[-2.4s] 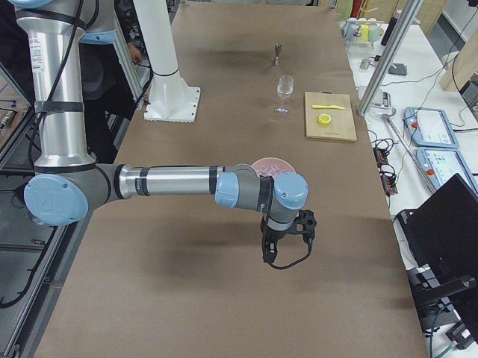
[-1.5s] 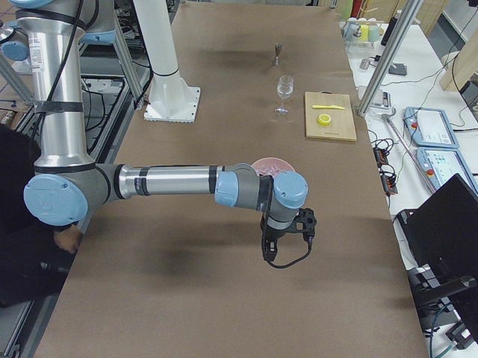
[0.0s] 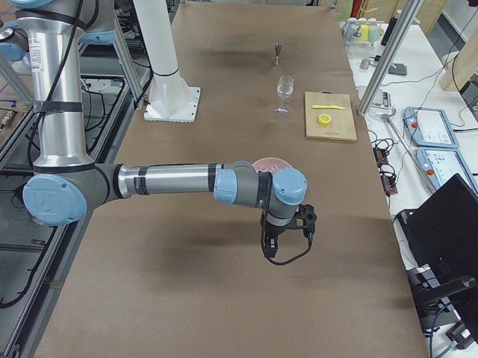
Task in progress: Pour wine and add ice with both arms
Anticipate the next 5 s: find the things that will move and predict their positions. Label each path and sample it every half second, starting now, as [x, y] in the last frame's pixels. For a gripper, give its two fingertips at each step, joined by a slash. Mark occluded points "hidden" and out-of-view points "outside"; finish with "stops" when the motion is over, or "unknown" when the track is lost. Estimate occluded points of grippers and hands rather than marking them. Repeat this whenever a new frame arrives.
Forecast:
robot's left gripper: outside outside outside [261, 18]/[267, 24] [255, 38]/[262, 46] [259, 42]/[267, 50] [257, 47]/[266, 54] [258, 49]/[267, 56] [262, 48]/[271, 55] [267, 48]/[277, 55] [269, 49]/[279, 56]
robot's right gripper: [268, 226]/[268, 252] [264, 224]/[263, 250] [261, 220]/[260, 247] [261, 219]/[260, 245] [261, 218]/[260, 245] [262, 216]/[261, 243] stops

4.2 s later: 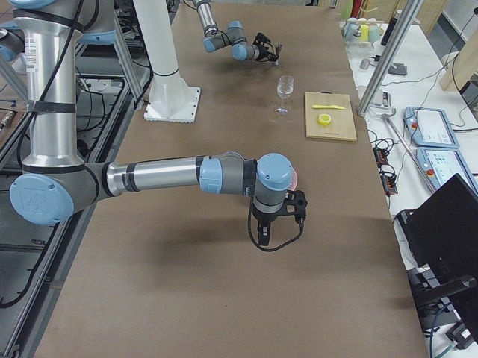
steel jigger: [278, 54] [278, 54] [278, 54] [278, 54] [285, 43] [291, 36] [297, 31] [300, 30] [291, 40] [283, 51] [276, 59]
robot's left gripper: [265, 47]/[275, 55] [268, 48]/[278, 56] [270, 49]/[279, 56] [275, 50]/[278, 52] [281, 43]/[284, 44] [297, 29]/[299, 31] [303, 25]/[304, 27] [303, 31]/[303, 33] [291, 50]/[289, 52] [279, 63]/[277, 65] [277, 65]/[275, 67]
robot's right gripper: [262, 214]/[262, 241] [262, 215]/[262, 241] [262, 214]/[262, 241] [261, 214]/[261, 241] [260, 214]/[260, 240] [261, 212]/[261, 238] [262, 210]/[262, 237] [263, 209]/[263, 235] [268, 206]/[268, 232] stops

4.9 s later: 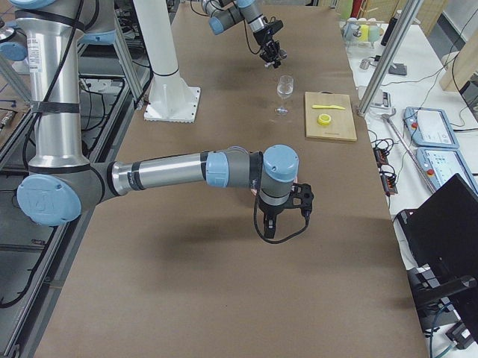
steel jigger: [276, 60] [278, 58] [280, 56] [282, 55] [284, 54] [286, 54] [287, 54] [289, 50] [291, 42] [294, 35] [293, 38]
robot's left gripper: [277, 65]/[275, 67] [278, 64]/[275, 67] [279, 59]/[276, 63] [282, 59]/[279, 62] [281, 56]/[278, 59] [281, 54]/[278, 57] [282, 52]/[278, 55] [284, 49]/[281, 53] [286, 42]/[283, 46] [294, 35]/[291, 39] [298, 37]/[296, 41]

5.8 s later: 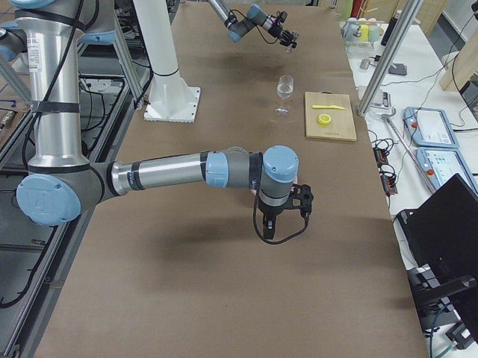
steel jigger: [292, 42] [292, 41] [291, 42] [288, 47] [286, 49] [285, 50] stops
robot's left gripper: [292, 44]/[292, 46] [293, 41]/[293, 43] [290, 45]/[290, 47] [288, 48]/[287, 50] [287, 48]/[287, 50] [285, 50]/[285, 52] [285, 51]/[285, 52] [285, 50]/[285, 53] [284, 47]/[283, 55] [283, 45]/[282, 53] [282, 43]/[281, 51]

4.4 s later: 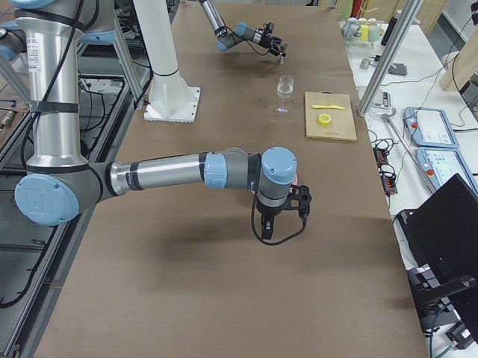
robot's left gripper: [283, 46]/[282, 54] [282, 44]/[281, 52] [281, 41]/[279, 49] [278, 42]/[276, 50] [272, 38]/[270, 46] [267, 33]/[265, 41] [266, 30]/[264, 39] [280, 14]/[276, 26] [290, 1]/[287, 10] outside/[286, 2] outside/[289, 0]
robot's right gripper: [267, 209]/[266, 234] [266, 209]/[265, 235] [266, 209]/[265, 235] [266, 209]/[265, 235] [266, 210]/[265, 236] [266, 209]/[265, 235] [273, 194]/[275, 219] [286, 149]/[288, 169] [279, 141]/[283, 158] [274, 152]/[281, 168] [277, 167]/[286, 183]

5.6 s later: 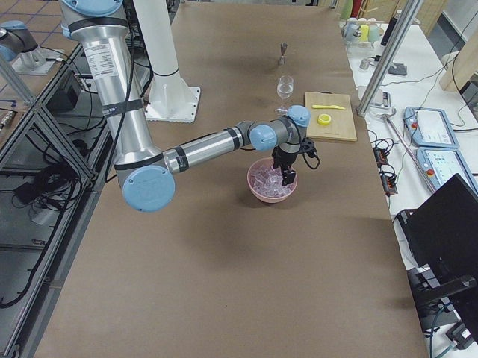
clear ice cube: [273, 181] [273, 181] [272, 181] [271, 181] [276, 162] [283, 136] [290, 110] hidden hidden hidden [285, 79]
robot's right gripper: [276, 170]/[284, 186] [272, 169]/[279, 184] [271, 173]/[276, 183] [269, 176]/[274, 185] [271, 176]/[273, 180] [278, 152]/[280, 156] [288, 110]/[290, 114] [292, 78]/[292, 83] [291, 68]/[291, 72] [288, 69]/[288, 73] [287, 73]/[287, 77]

